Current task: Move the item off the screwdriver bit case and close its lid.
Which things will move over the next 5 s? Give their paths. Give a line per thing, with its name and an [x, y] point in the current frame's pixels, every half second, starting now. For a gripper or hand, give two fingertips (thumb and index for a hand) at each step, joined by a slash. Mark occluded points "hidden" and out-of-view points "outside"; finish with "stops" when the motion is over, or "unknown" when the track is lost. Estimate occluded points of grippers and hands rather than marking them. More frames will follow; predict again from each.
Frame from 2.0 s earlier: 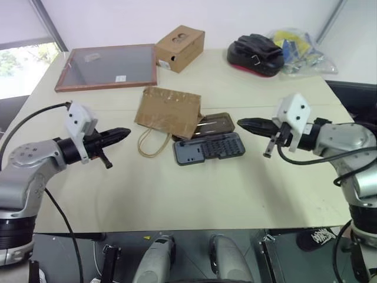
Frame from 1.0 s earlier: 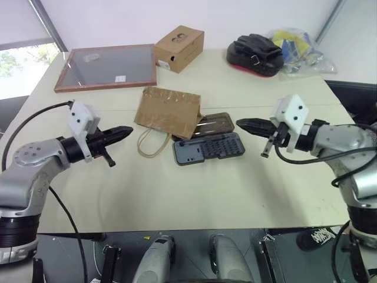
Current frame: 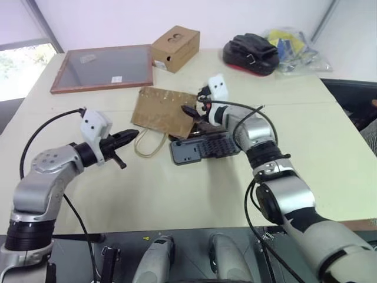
brown paper bag: [168, 114] [159, 109] [223, 78] [285, 89] [293, 112] stops
screwdriver bit case with smoky lid: [204, 139] [204, 139] [204, 139] [204, 139] [204, 139] [204, 139] [204, 139] [204, 139] [203, 141] [197, 143] [184, 151]
left gripper: [138, 131]/[137, 133] [137, 132]/[136, 134] [138, 132]/[137, 133] [143, 129]/[142, 130] [148, 125]/[147, 127] [150, 127]/[149, 129] [151, 130]/[150, 132] [149, 130]/[148, 132] [149, 130]/[148, 131] [148, 130]/[147, 131] [152, 131]/[151, 133]
right gripper: [181, 107]/[192, 120] [185, 108]/[187, 114] [246, 77]/[247, 82] [301, 93]/[301, 97] [310, 102]/[310, 112] [315, 50]/[318, 74] [227, 91]/[214, 105] [212, 123]/[219, 131] [216, 123]/[218, 126] [216, 123]/[218, 125] [204, 128]/[206, 130]

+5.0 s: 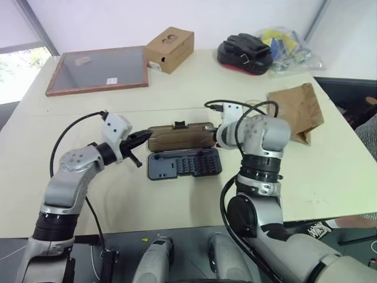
screwdriver bit case with smoky lid: [184, 151] [187, 150] [180, 157] stops
left gripper: [152, 131]/[151, 133] [152, 131]/[151, 133] [152, 131]/[151, 133] [161, 143]/[160, 144] [163, 170]/[162, 172] [165, 172]/[164, 174] [165, 171]/[164, 173] [164, 172]/[163, 173] [161, 173]/[160, 175] [161, 171]/[160, 172] [161, 168]/[160, 170]
right gripper: [204, 128]/[206, 130] [209, 130]/[211, 133] [202, 134]/[205, 139] [224, 85]/[208, 107] [207, 98]/[193, 119] [185, 108]/[178, 131] [193, 123]/[188, 143] [191, 123]/[180, 139] [188, 129]/[194, 136] [195, 128]/[202, 135] [205, 127]/[211, 133]

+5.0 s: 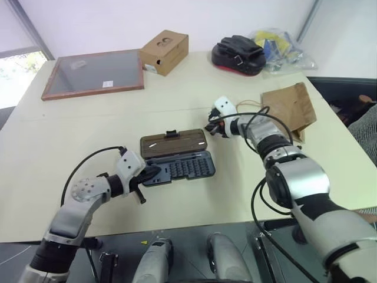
screwdriver bit case with smoky lid: [177, 158] [177, 158] [177, 158] [176, 157] [174, 154] [174, 153] [171, 152] [164, 159] stops
left gripper: [161, 168]/[160, 170] [161, 168]/[160, 170] [162, 168]/[161, 169] [162, 168]/[161, 170] [163, 168]/[161, 170] [163, 168]/[161, 169] [162, 163]/[160, 165] [163, 154]/[162, 156] [156, 97]/[155, 98] [116, 110]/[114, 116] [137, 135]/[133, 140]
right gripper: [205, 127]/[211, 133] [202, 124]/[202, 132] [199, 120]/[193, 130] [197, 126]/[191, 134] [198, 130]/[196, 134] [199, 133]/[198, 137] [197, 125]/[199, 128] [190, 128]/[192, 130] stops

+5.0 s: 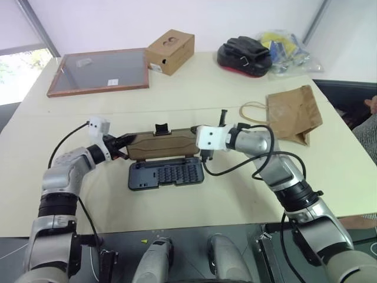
screwdriver bit case with smoky lid: [164, 159] [164, 159] [165, 161] [168, 173] [170, 172] [169, 172] [168, 172] [167, 171] [166, 171] [170, 171] [171, 171]
left gripper: [137, 135]/[133, 140] [138, 136]/[136, 138] [139, 142]/[137, 145] [141, 162]/[139, 164] [155, 144]/[154, 146] [172, 150]/[171, 151] [178, 151]/[177, 153] [177, 152]/[176, 154] [171, 147]/[170, 148] [138, 126]/[138, 128] [120, 142]/[121, 143]
right gripper: [191, 129]/[193, 131] [194, 124]/[193, 137] [223, 113]/[214, 140] [227, 122]/[216, 143] [193, 161]/[188, 169] [173, 193]/[174, 195] [169, 187]/[170, 189] [165, 184]/[166, 186] [176, 185]/[177, 187] [201, 146]/[201, 147] [232, 135]/[231, 136]
person's hand: [365, 102]/[372, 113] [366, 102]/[373, 113] [367, 102]/[374, 112] [367, 100]/[375, 111] outside [372, 104]/[376, 113] [368, 102]/[370, 111] [361, 98]/[358, 104] [352, 99]/[349, 102] [358, 103]/[355, 106] [370, 110]/[369, 116]

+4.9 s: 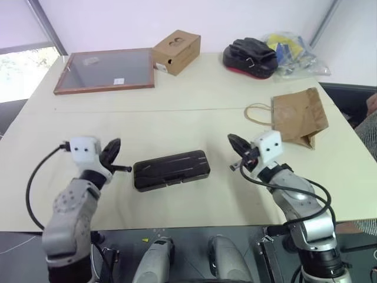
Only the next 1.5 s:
left gripper: [119, 139]/[120, 140] [123, 154]/[124, 156] [137, 151]/[138, 153] [137, 150]/[139, 152]
right gripper: [229, 134]/[228, 136] [245, 136]/[244, 137] [254, 131]/[252, 133] [256, 130]/[254, 132]
person's hand: [370, 111]/[367, 116] [372, 107]/[376, 116] [355, 113]/[351, 117] [353, 113]/[349, 116]

